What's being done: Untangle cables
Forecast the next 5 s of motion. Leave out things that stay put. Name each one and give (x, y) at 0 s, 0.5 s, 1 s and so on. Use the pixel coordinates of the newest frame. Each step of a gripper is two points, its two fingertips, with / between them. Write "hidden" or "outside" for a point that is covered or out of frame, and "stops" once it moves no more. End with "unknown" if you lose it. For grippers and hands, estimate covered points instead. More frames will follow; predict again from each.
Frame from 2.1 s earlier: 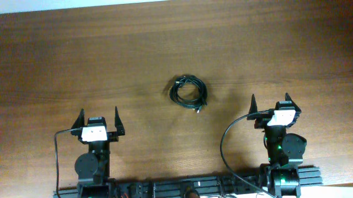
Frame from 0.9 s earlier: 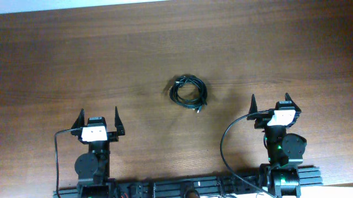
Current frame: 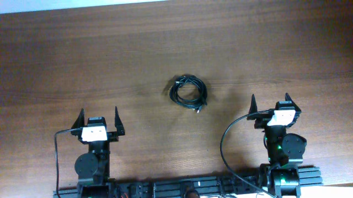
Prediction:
left gripper: (83, 108)/(116, 106) (83, 108)/(116, 106) (83, 108)/(116, 106) (86, 104)/(121, 106) (85, 89)/(121, 93) (88, 84)/(123, 90) (95, 86)/(128, 96) (102, 86)/(134, 95) (107, 86)/(138, 93) (109, 85)/(138, 88) (109, 83)/(137, 82)
right gripper: (253, 94)/(287, 92) (253, 94)/(287, 92) (254, 94)/(288, 92) (258, 90)/(294, 88) (268, 80)/(310, 77) (271, 78)/(315, 73) (270, 81)/(315, 73) (253, 82)/(264, 68) (219, 88)/(214, 72) (204, 93)/(197, 78) (201, 96)/(193, 83)

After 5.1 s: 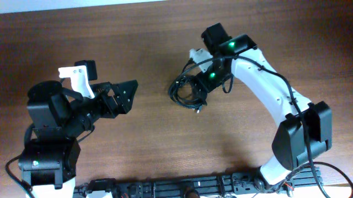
thick black cable: (188, 92) (189, 92) (190, 92) (185, 87) (179, 79) (172, 72) (171, 63) (168, 60) (162, 62) stops
thin black cable: (188, 92) (189, 92) (190, 92) (185, 87) (179, 79) (172, 72) (171, 63) (168, 60) (163, 62) (163, 62) (166, 60)
thin black cable: (188, 92) (189, 92) (190, 92) (185, 87) (179, 79) (172, 72) (171, 63) (168, 60) (163, 62) (163, 62) (165, 60)
left gripper: (109, 83)/(137, 81) (108, 82)/(136, 80) (107, 82)/(135, 79) (109, 81)/(136, 79) (119, 77)/(143, 81) (129, 74)/(151, 83) (138, 68)/(154, 81) (142, 61)/(154, 74) (143, 59)/(152, 69) (144, 61)/(150, 68) (146, 62)/(148, 66)
right gripper: (201, 97)/(192, 84) (198, 98)/(190, 89) (195, 100)/(188, 94) (187, 94)/(183, 90) (182, 85)/(180, 80) (176, 76)/(176, 70) (174, 67)/(175, 61) (170, 63)/(171, 58) (164, 66)/(166, 61) (165, 67)/(167, 62) (170, 65)/(171, 61)

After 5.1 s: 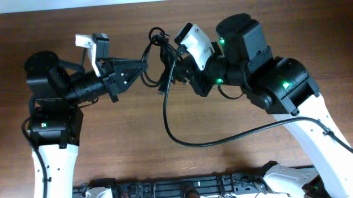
thick black cable: (161, 61) (167, 59) (173, 55) (161, 54) (140, 73) (130, 74) (131, 64) (136, 62) (140, 62) (139, 62) (140, 58)
thin black cable: (167, 59) (191, 51) (218, 47) (201, 58) (157, 111) (147, 140) (156, 137) (157, 137) (157, 137) (157, 137) (157, 131)
thin black cable: (165, 59) (186, 52) (212, 50) (192, 60) (141, 106) (131, 126) (143, 122) (145, 122) (145, 122) (144, 121) (143, 115)
left gripper: (146, 63)/(148, 65) (131, 62)/(133, 65) (127, 60)/(129, 64) (121, 55)/(123, 58) (119, 56)/(121, 59) (111, 43)/(114, 47) (108, 23)/(111, 28) (116, 12)/(120, 16) (122, 8)/(126, 12) stops
right gripper: (171, 65)/(172, 61) (212, 48)/(213, 44) (248, 41)/(248, 37) (262, 39)/(262, 35) (253, 40)/(253, 36) (219, 62)/(223, 49) (183, 82)/(188, 64) (159, 92)/(158, 74) (148, 96)/(147, 81) (142, 97)/(140, 81) (136, 89)/(137, 78)

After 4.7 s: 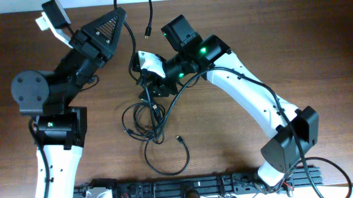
thick black cable: (139, 62) (141, 56) (141, 56) (181, 61) (195, 50) (186, 72) (226, 52) (251, 69) (252, 91) (273, 81) (325, 82)
thin black cable: (157, 137) (157, 128) (157, 128) (170, 118) (176, 105) (182, 105) stops
thin black cable: (143, 121) (143, 112) (143, 112) (166, 100) (185, 83) (197, 95) stops
left gripper: (122, 8)/(126, 12) (122, 8)/(126, 12) (123, 8)/(127, 12) (122, 10)/(126, 15) (140, 48)/(148, 55) (157, 72)/(168, 86) (163, 74)/(175, 87) stops
right gripper: (140, 97)/(138, 81) (134, 83)/(136, 76) (141, 71)/(141, 68) (185, 50)/(185, 47) (200, 24)/(200, 20) (213, 16)/(214, 11) (232, 22)/(233, 18) (251, 54)/(253, 50) (260, 85)/(263, 83) (281, 82)/(284, 81) outside

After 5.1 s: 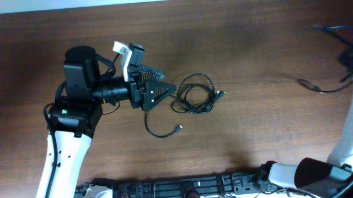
thick black cable: (336, 84) (340, 86) (335, 89) (332, 95) stops
thin black cable: (182, 106) (182, 106) (182, 106) (182, 106) (182, 106) (182, 106) (182, 106) (182, 106) (182, 106) (182, 96) (187, 59)
thin black cable: (197, 97) (197, 97) (197, 97) (197, 97) (197, 97) (197, 97) (197, 97) (197, 97) (197, 97) (195, 85) (198, 55)
right gripper: outside outside outside (344, 59)/(350, 30) (329, 82)/(318, 65) (318, 90)/(304, 77) (259, 85)/(246, 78) (220, 88)/(210, 81) (212, 88)/(206, 83) (208, 72)/(204, 68) (205, 34)/(202, 29)

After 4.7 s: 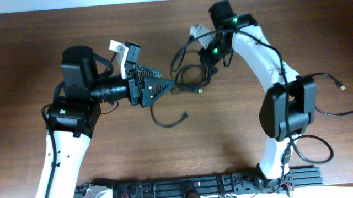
thin black cable: (182, 89) (190, 40) (194, 41) (197, 43) (188, 44) (179, 45) (178, 42) (179, 38) (186, 35) (196, 35) (226, 45)
thin black cable: (193, 76) (201, 41) (202, 45) (204, 48) (191, 51) (180, 54) (176, 55) (170, 56) (147, 58) (135, 62) (200, 72)
left gripper: (161, 73)/(175, 83) (161, 73)/(175, 83) (166, 68)/(176, 75) (171, 64)/(178, 67) (180, 62)/(186, 65) (183, 61)/(189, 64) (175, 60)/(179, 64) (164, 59)/(167, 63) (133, 58)/(135, 61) (104, 58)/(107, 62) (107, 61)/(110, 65)
right gripper: (206, 61)/(202, 57) (204, 15)/(202, 11) (205, 14)/(204, 10) (206, 13)/(205, 9) (191, 12)/(191, 8) (180, 14)/(179, 10) (191, 12)/(191, 7) (201, 10)/(200, 6) outside outside outside

